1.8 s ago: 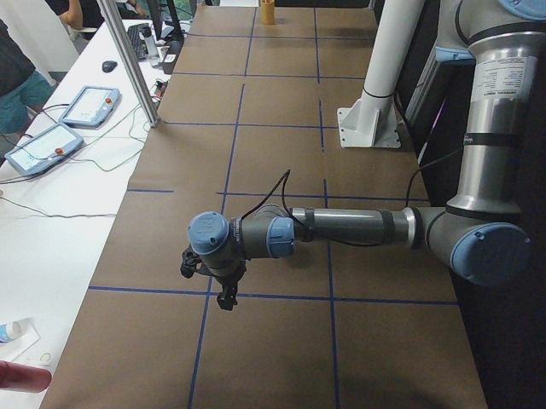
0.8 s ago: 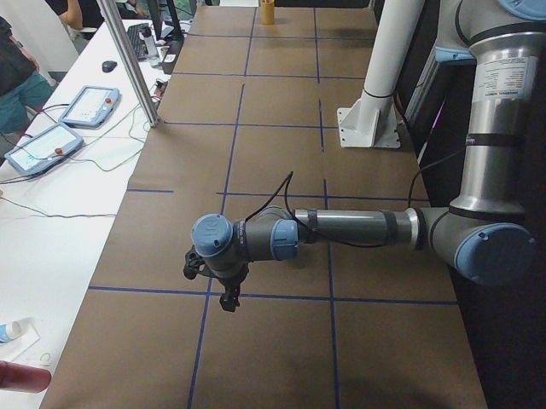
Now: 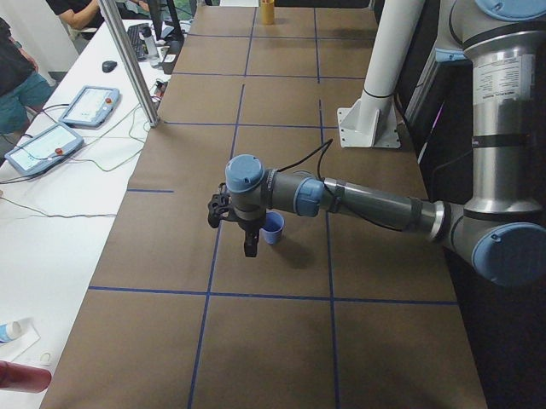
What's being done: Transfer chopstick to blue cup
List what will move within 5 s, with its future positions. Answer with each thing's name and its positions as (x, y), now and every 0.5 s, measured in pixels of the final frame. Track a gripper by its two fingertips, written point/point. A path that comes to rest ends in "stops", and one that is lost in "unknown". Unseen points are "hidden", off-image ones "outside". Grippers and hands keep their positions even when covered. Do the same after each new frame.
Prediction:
blue cup: (272, 228) (272, 228) (272, 228) (271, 222) (266, 191) (260, 160) (259, 124) (262, 117) (265, 117) stops
robot's left gripper: (253, 253)/(257, 226) (266, 236)/(268, 211) (272, 242)/(274, 218) (271, 244)/(273, 221) (272, 238)/(273, 229) (267, 197)/(267, 196) (259, 130)/(259, 129) (264, 115)/(264, 114) (267, 119)/(267, 118) (269, 119)/(269, 118) (266, 121)/(266, 109)

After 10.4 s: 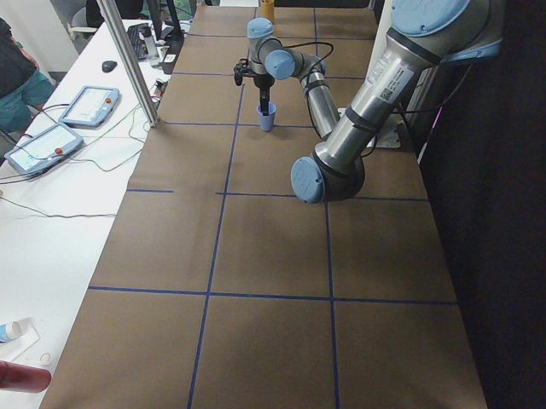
pink chopstick: hidden hidden hidden hidden (253, 37) (254, 50) (256, 76) (262, 92) (261, 100) stops
robot's left gripper: (266, 115)/(268, 99) (267, 116)/(268, 100) (264, 124)/(266, 108) (253, 137)/(258, 121) (235, 162)/(245, 146) (223, 186)/(237, 169) (222, 192)/(236, 175) (222, 193)/(236, 175) (222, 193)/(236, 176) (222, 194)/(236, 177) (223, 205)/(236, 186)
robot's right gripper: outside outside outside outside (239, 7)/(240, 6) (246, 38)/(246, 37) (247, 61)/(247, 60) (254, 74)/(254, 73) (257, 78)/(258, 75) (257, 71)/(260, 60) (261, 38)/(263, 29)

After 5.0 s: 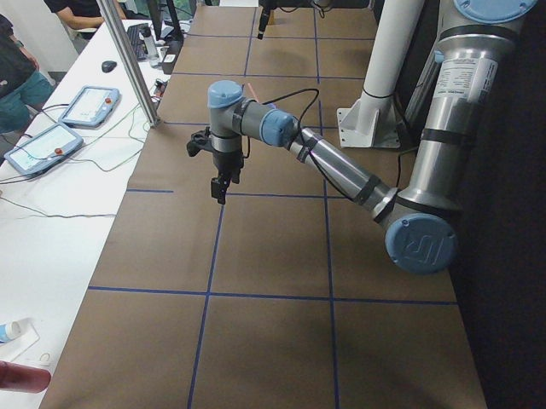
robot's left gripper: (223, 208)/(236, 188) (225, 249)/(238, 224) (232, 265)/(244, 238) (240, 273)/(251, 246) (245, 279)/(255, 251) (242, 290)/(252, 262) (246, 301)/(254, 271) (247, 307)/(252, 275) (248, 311)/(251, 278) (248, 318)/(251, 285) (247, 318)/(251, 286)
robot's right gripper: (262, 35)/(264, 27) (264, 9)/(263, 1) outside outside stops

